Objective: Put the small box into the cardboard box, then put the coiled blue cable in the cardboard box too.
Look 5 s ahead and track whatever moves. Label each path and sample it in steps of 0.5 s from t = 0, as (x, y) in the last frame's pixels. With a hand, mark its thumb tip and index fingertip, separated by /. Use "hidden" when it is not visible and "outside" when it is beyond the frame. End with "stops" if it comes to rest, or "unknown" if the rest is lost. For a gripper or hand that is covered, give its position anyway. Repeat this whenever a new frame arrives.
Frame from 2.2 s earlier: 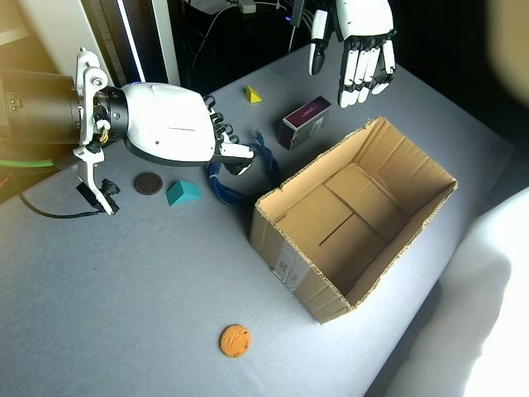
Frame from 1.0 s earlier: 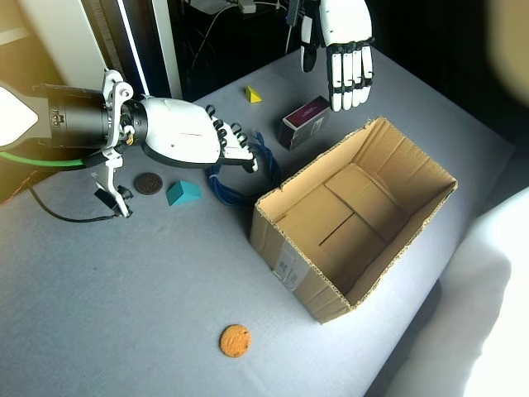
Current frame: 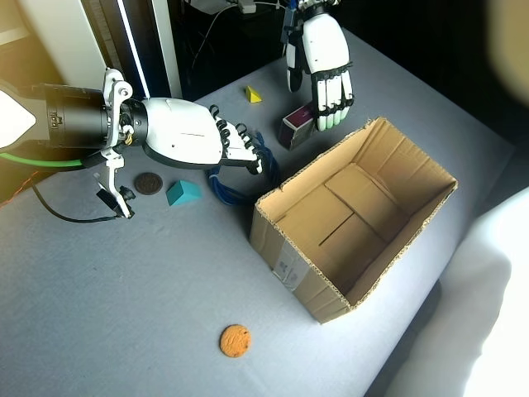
small purple box: (304, 123) (298, 120) (294, 116) (301, 109) (352, 96) (394, 88) (391, 99) (378, 115) (371, 128) (374, 137) (353, 170)
left robot hand: (212, 147)/(250, 145) (212, 147)/(250, 145) (212, 147)/(250, 144) (212, 147)/(250, 144) (212, 147)/(250, 144) (212, 147)/(251, 143) (209, 151)/(249, 144) (205, 157)/(247, 145) (205, 158)/(247, 144) (211, 156)/(251, 141) (219, 153)/(257, 138)
right robot hand: (293, 90)/(321, 130) (284, 100)/(309, 138) (280, 104)/(304, 137) (289, 102)/(313, 127) (338, 91)/(365, 110) (379, 83)/(405, 104) (376, 89)/(398, 113) (363, 100)/(381, 127) (359, 109)/(378, 139) (366, 116)/(396, 151) (365, 126)/(408, 159)

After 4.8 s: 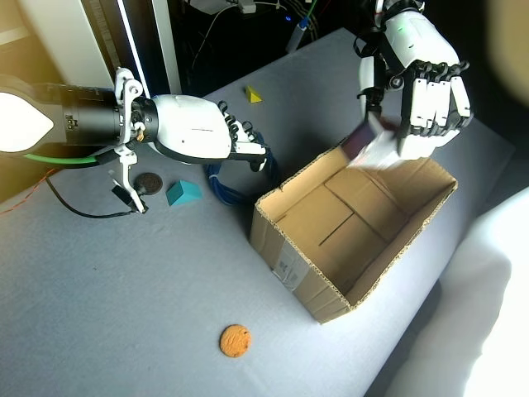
small purple box: (376, 142) (329, 198) (329, 198) (329, 198) (329, 198) (329, 198) (329, 198) (329, 198) (329, 198) (329, 198) hidden
coiled blue cable: (244, 171) (244, 171) (244, 171) (244, 171) (244, 171) (243, 169) (243, 160) (253, 134) (275, 112) (306, 92) (329, 109)
left robot hand: (215, 154)/(254, 139) (224, 153)/(262, 138) (223, 159)/(260, 143) (217, 163)/(249, 147) (217, 166)/(247, 151) (218, 165)/(243, 151) (221, 160)/(238, 147) (230, 139)/(247, 123) (248, 122)/(267, 102) (272, 107)/(294, 83) (293, 120)/(317, 97)
right robot hand: (371, 121)/(407, 158) (366, 126)/(417, 155) (392, 101)/(437, 128) (369, 81)/(396, 114) (342, 74)/(354, 109) (320, 71)/(322, 106) (306, 70)/(304, 104) stops

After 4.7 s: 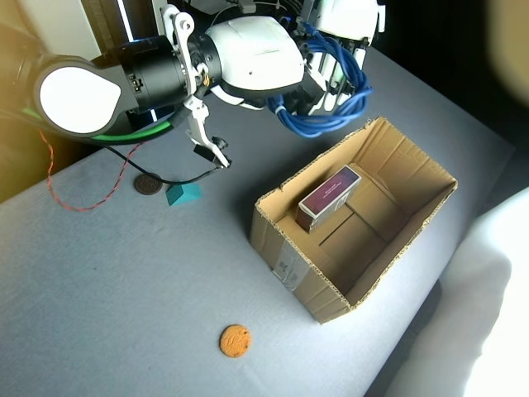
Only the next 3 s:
coiled blue cable: (318, 84) (337, 126) (355, 168) (374, 209) (342, 219) (330, 223) (330, 223)
left robot hand: (281, 101)/(305, 75) (302, 133)/(326, 111) (322, 166)/(346, 147) (343, 198)/(367, 183) (333, 177)/(386, 170) (323, 155)/(382, 147) (314, 135)/(360, 116)

